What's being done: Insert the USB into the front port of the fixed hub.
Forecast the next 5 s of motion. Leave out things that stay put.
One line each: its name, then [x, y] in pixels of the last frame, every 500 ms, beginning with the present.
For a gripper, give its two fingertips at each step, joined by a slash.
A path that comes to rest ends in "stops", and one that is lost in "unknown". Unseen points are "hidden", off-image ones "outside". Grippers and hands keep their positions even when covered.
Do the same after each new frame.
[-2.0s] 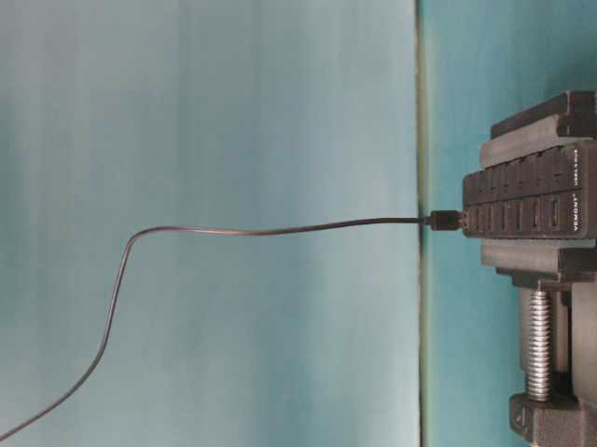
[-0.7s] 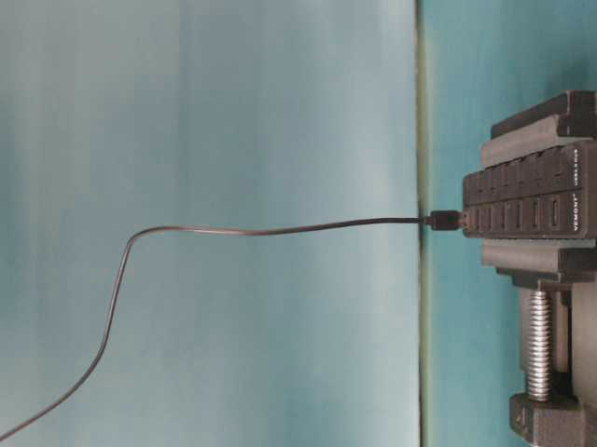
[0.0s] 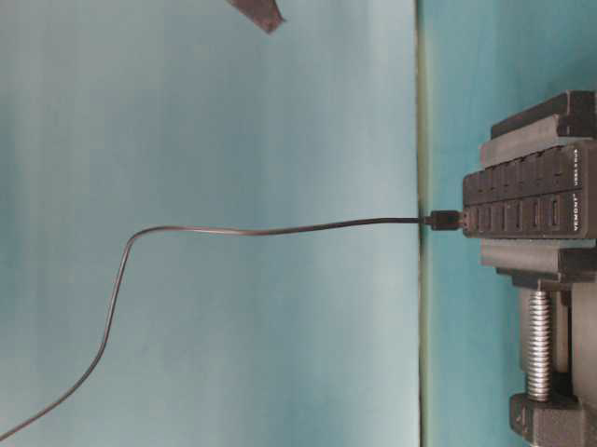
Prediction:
robot's right gripper: [273, 17]/[273, 17] [314, 79]/[314, 79] [357, 136]/[357, 136] [373, 169]/[373, 169] [391, 183]/[390, 182] [408, 200]/[374, 188] [413, 211]/[379, 198] [430, 224]/[394, 209] [440, 238]/[403, 220] [437, 236]/[405, 221] [431, 231]/[417, 224]

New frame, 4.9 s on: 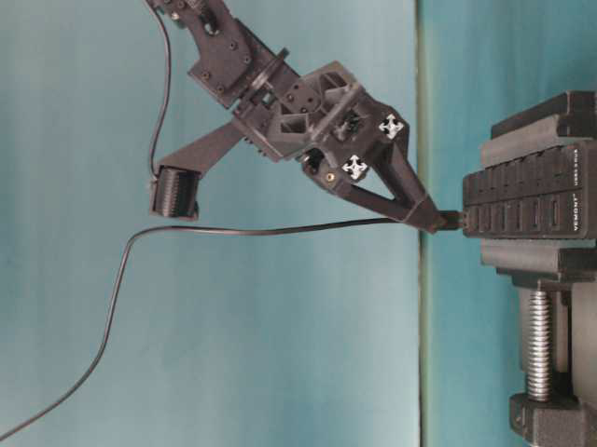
black USB plug: [449, 220] [447, 221] [442, 224] [440, 224] [427, 226] [412, 224] [410, 224] [396, 229] [403, 222] [426, 214] [430, 220]
robot's right gripper: [431, 231]/[415, 224] [435, 229]/[425, 224] [426, 235]/[420, 232] [428, 235]/[423, 233] [415, 238]/[410, 236] [394, 231]/[390, 228] [391, 233]/[387, 230] [378, 237]/[374, 234] [382, 229]/[378, 227] [407, 220]/[403, 218] [410, 226]/[406, 225]

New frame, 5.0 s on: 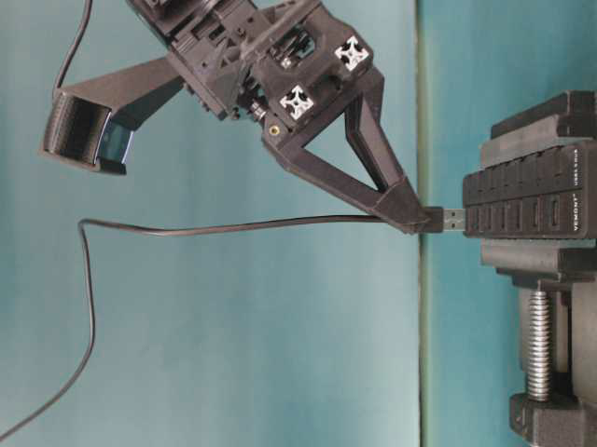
black USB plug: [430, 220] [449, 218] [479, 220] [502, 219] [511, 216] [518, 216] [519, 217] [518, 218] [520, 217] stops
robot's right gripper: [410, 226]/[406, 225] [427, 225]/[422, 225] [465, 229]/[459, 228] [485, 223]/[479, 223] [488, 222]/[481, 221] [499, 220]/[492, 219] [502, 221]/[496, 220] [501, 219]/[494, 218] [507, 203]/[500, 203] [502, 225]/[496, 224] [508, 229]/[501, 227]

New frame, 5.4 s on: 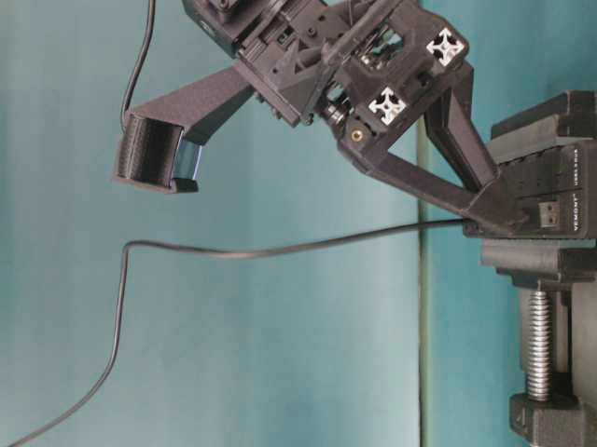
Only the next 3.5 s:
black USB plug: [525, 216] [532, 213] [538, 213] [542, 213] stops
robot's right gripper: [518, 217]/[511, 216] [526, 210]/[519, 209] [539, 200]/[531, 200] [553, 194]/[544, 194] [558, 200]/[549, 199] [543, 211]/[531, 210] [574, 206]/[519, 203] [559, 211]/[504, 206]

